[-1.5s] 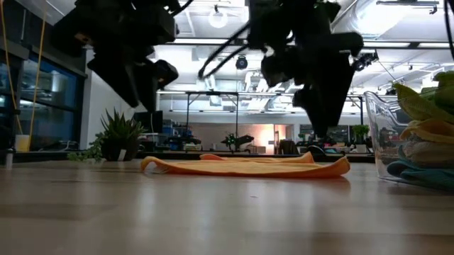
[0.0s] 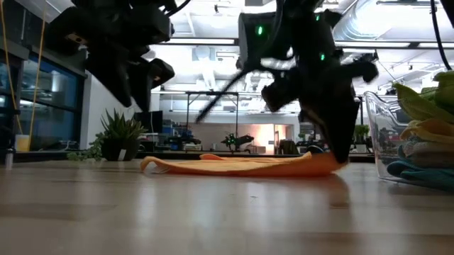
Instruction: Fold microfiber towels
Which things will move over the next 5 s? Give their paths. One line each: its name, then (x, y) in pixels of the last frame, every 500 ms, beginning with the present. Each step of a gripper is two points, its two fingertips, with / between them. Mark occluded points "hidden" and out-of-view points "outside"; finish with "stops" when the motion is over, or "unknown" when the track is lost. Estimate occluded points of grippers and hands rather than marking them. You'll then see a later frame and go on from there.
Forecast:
orange microfiber towel: (245, 166) (245, 161) (245, 156) (245, 152) (245, 152) (245, 152) (244, 151) (240, 148) (233, 140) (226, 132) (228, 140)
robot's left gripper: (146, 110)/(131, 105) (145, 118)/(133, 116) (160, 115)/(154, 114) (169, 143)/(163, 145) (170, 143)/(166, 144) (166, 155)/(160, 162) (156, 158)/(150, 166) (141, 155)/(141, 155) (117, 110)/(117, 110) (157, 109)/(157, 109) (163, 134)/(163, 134)
robot's right gripper: (343, 163)/(343, 164) (308, 125)/(308, 125) (290, 124)/(290, 124) (288, 125)/(288, 125) (284, 125)/(284, 125) (283, 125)/(283, 125) (282, 125)/(282, 125) (289, 124)/(289, 124) (306, 95)/(306, 95) (290, 101)/(290, 101) (290, 113)/(290, 113)

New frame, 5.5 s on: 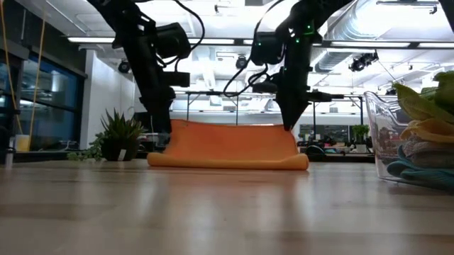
orange microfiber towel: (230, 147) (229, 153) (228, 158) (228, 161) (236, 162) (256, 162) (276, 163) (304, 163) stops
robot's left gripper: (169, 132)/(169, 132) (172, 128)/(173, 129) (160, 124)/(162, 127) (175, 118)/(176, 114) (187, 103)/(191, 98) (186, 104)/(190, 98) (185, 106)/(189, 100) (182, 108)/(187, 103) (182, 109)/(187, 103) (182, 109)/(187, 103) (187, 103)/(191, 96)
robot's right gripper: (288, 131)/(288, 131) (284, 130)/(290, 131) (305, 122)/(318, 119) (303, 128)/(317, 132) (289, 154)/(307, 162) (279, 160)/(296, 169) (304, 162)/(304, 162) (358, 159)/(358, 159) (362, 166)/(362, 166) (361, 164)/(365, 166) (343, 128)/(358, 132)

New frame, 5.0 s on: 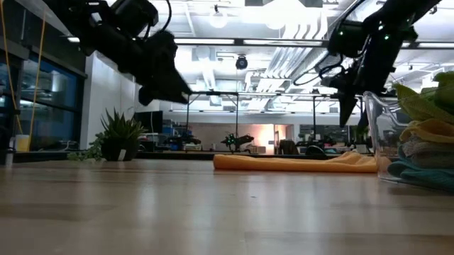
orange microfiber towel: (304, 164) (304, 164) (304, 164) (304, 164) (304, 164) (304, 163) (308, 155) (312, 157) (308, 160) (303, 164) (302, 166)
robot's left gripper: (187, 103)/(191, 96) (208, 56)/(209, 41) (209, 44)/(209, 27) stops
robot's right gripper: (343, 128)/(358, 132) (339, 143)/(353, 147) (335, 153)/(349, 158) (336, 154)/(351, 159) (334, 159)/(348, 163) (335, 155)/(336, 155) (304, 111)/(304, 111) (315, 132)/(315, 132) (302, 123)/(308, 130) (339, 112)/(351, 120) (347, 148)/(363, 156)

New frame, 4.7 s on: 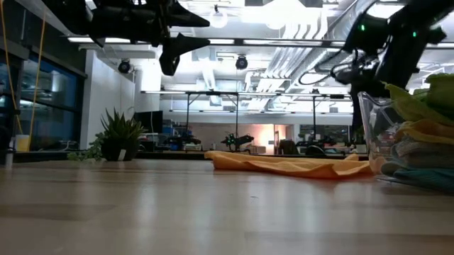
robot's right gripper: (355, 130)/(371, 137) (344, 155)/(360, 162) (326, 145)/(341, 156) (322, 140)/(336, 151) (329, 141)/(342, 151) (322, 132)/(332, 142) (325, 143)/(337, 153) (303, 152)/(315, 162) (287, 149)/(298, 160) (288, 140)/(296, 150) (304, 153)/(315, 161)

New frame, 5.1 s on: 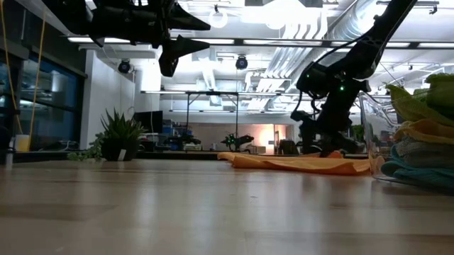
robot's right gripper: (306, 154)/(318, 163) (276, 132)/(287, 141) (244, 150)/(257, 159) (241, 153)/(253, 161) (226, 139)/(234, 149) (240, 130)/(249, 139) (303, 143)/(318, 147) (317, 156)/(332, 161) (312, 149)/(326, 155) (311, 136)/(323, 143) (298, 63)/(305, 74)

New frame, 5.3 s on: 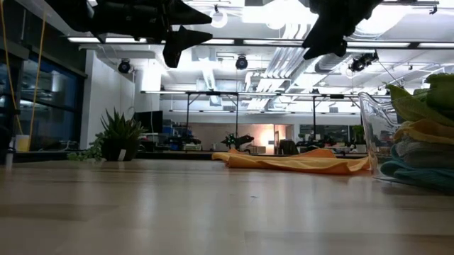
orange microfiber towel: (302, 162) (302, 162) (302, 162) (302, 162) (302, 163) (302, 161) (305, 153) (304, 150) (303, 151) (303, 153) (304, 155)
robot's left gripper: (212, 36)/(212, 22) (212, 36)/(212, 22) (212, 36)/(212, 21) (212, 36)/(212, 21) (212, 36)/(212, 21) (212, 36)/(212, 22) (212, 37)/(212, 23) (211, 44)/(211, 30) (210, 48)/(211, 35) stops
robot's right gripper: (303, 49)/(304, 59) (318, 94)/(325, 103) (329, 139)/(336, 142) (335, 159)/(342, 159) (341, 170)/(345, 169) (351, 167)/(351, 167) (325, 122)/(325, 122) (327, 121)/(327, 121) (331, 122)/(331, 122) (327, 125)/(327, 125) (330, 130)/(330, 130)

